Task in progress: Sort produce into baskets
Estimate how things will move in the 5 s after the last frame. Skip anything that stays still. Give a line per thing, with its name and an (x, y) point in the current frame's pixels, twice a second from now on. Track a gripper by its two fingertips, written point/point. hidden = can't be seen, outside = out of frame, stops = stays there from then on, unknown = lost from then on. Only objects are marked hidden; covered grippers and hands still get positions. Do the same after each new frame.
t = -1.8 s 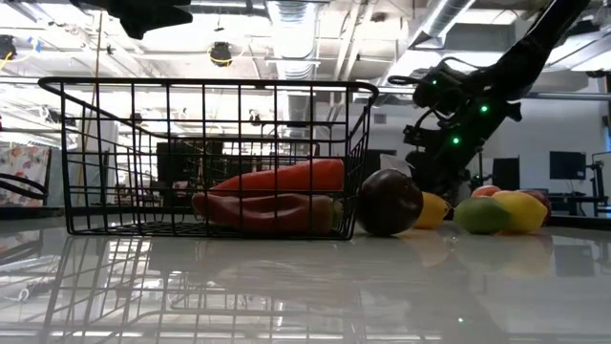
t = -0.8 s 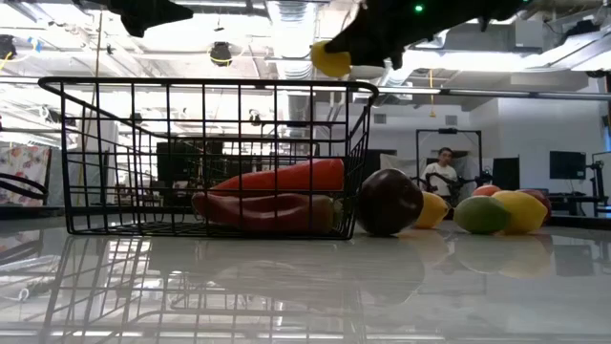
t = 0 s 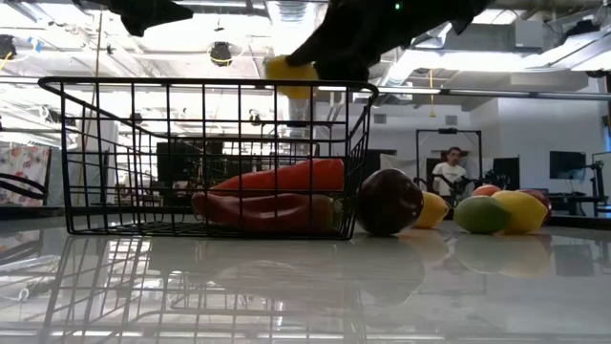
robot's left gripper: (191, 13)/outside (191, 14)/outside (189, 13)/outside (189, 14)/outside (189, 12)/outside (192, 9)/outside (190, 22)/(193, 12) (188, 32)/(191, 23) stops
robot's right gripper: (290, 61)/(297, 81) (260, 93)/(272, 109) (267, 79)/(279, 87) (277, 103)/(293, 109) (284, 80)/(298, 90) (265, 98)/(279, 105) (277, 153)/(284, 154) (283, 190)/(285, 187) (290, 207)/(290, 202) (296, 213)/(295, 206) (299, 211)/(298, 206)

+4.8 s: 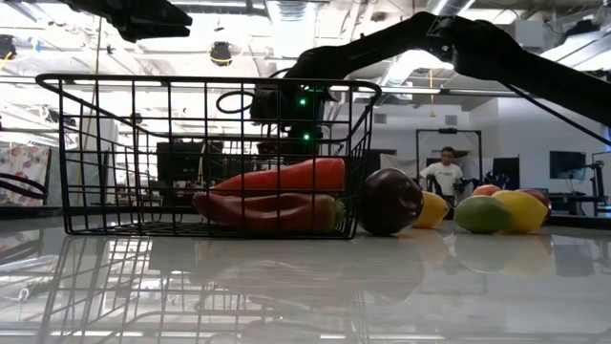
white garlic bulb: hidden hidden (292, 135) (266, 60) (265, 126) (264, 179) stops
orange-yellow lemon: (427, 210) (427, 210) (427, 210) (427, 210) (427, 210) (428, 210) (433, 210) (438, 209) (442, 205) (394, 138) (327, 118)
robot's left gripper: (188, 32)/(191, 23) (188, 32)/(191, 23) (188, 33)/(191, 24) (189, 31)/(191, 19) (181, 23)/(179, 6) (179, 29)/(176, 12) (179, 32)/(175, 15) stops
robot's right gripper: (299, 211)/(298, 205) (299, 207)/(298, 201) (280, 138)/(281, 134) (258, 53)/(259, 68) (308, 82)/(310, 91) (349, 74)/(353, 78) (414, 122)/(424, 127) (408, 206)/(421, 199) (415, 227)/(425, 217) (379, 155)/(392, 153) (285, 84)/(302, 88)

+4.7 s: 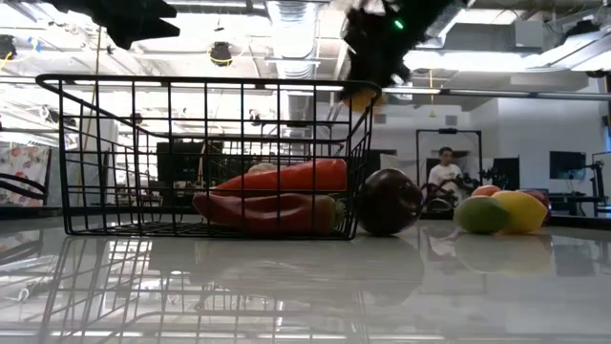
orange-yellow lemon: (361, 95) (304, 134) hidden hidden hidden hidden hidden hidden hidden hidden hidden
yellow lemon: (516, 212) (516, 212) (516, 212) (516, 212) (516, 212) (513, 212) (442, 151) (344, 85) (307, 90) hidden hidden
green lime: (482, 215) (482, 215) (482, 215) (482, 215) (482, 215) (472, 214) (458, 214) (456, 213) (466, 213) stops
robot's right gripper: (339, 102)/(353, 105) (278, 104)/(296, 105) (322, 95)/(338, 99) (436, 151)/(451, 148) (502, 196)/(520, 190) (508, 220)/(523, 214) (439, 162)/(452, 160) (328, 61)/(342, 71) (286, 116)/(303, 128) (348, 113)/(365, 115) (424, 181)/(441, 182)

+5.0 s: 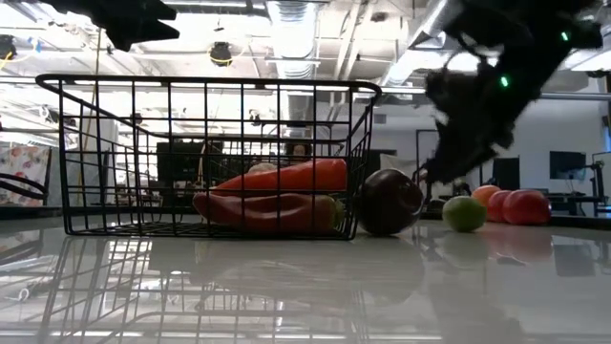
green lime: (464, 213) (498, 214) (522, 215) (523, 215) (525, 216) (526, 216) (516, 211) hidden hidden hidden hidden
robot's right gripper: (424, 181)/(441, 182) (461, 233)/(476, 224) (442, 204)/(452, 200) (470, 174)/(477, 175) (532, 203)/(541, 191) (534, 238)/(549, 226) (506, 233)/(516, 224) (412, 154)/(421, 152) (298, 76)/(310, 87) (298, 109)/(311, 120) (352, 163)/(365, 167)

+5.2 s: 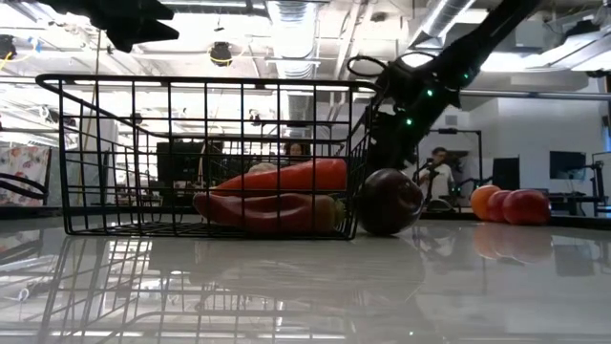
small olive-green fruit: hidden hidden hidden hidden hidden hidden hidden (402, 167) (333, 69) hidden hidden
robot's left gripper: (178, 34)/(174, 18) (177, 39)/(177, 26) (176, 41)/(176, 30) (176, 44)/(175, 32) (175, 46)/(175, 34) (175, 46)/(175, 34) (175, 45)/(175, 34) (175, 44)/(175, 33) (180, 26)/(180, 12) (179, 28)/(179, 16) (179, 31)/(177, 17)
robot's right gripper: (358, 182)/(369, 185) (344, 194)/(349, 197) (343, 195)/(348, 195) (355, 196)/(359, 198) (366, 219)/(373, 219) (375, 229)/(384, 227) (375, 227)/(383, 225) (380, 176)/(387, 176) (309, 69)/(320, 80) (254, 104)/(269, 112) (326, 97)/(340, 100)

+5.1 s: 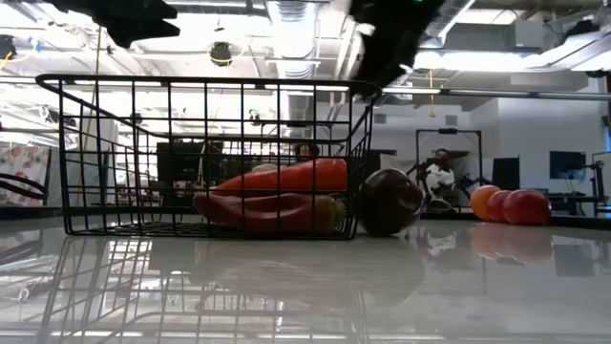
dark purple eggplant: (389, 202) (389, 202) (389, 202) (389, 202) (400, 203) (411, 155) (371, 76) hidden hidden hidden hidden
robot's right gripper: (348, 98)/(361, 102) (420, 165)/(426, 167) (414, 177)/(412, 177) (379, 175)/(377, 171) (388, 235)/(385, 213) (402, 189)/(399, 178) (362, 88)/(371, 92) (293, 88)/(315, 95) (292, 101)/(313, 103) (427, 146)/(453, 140) (498, 181)/(525, 168)

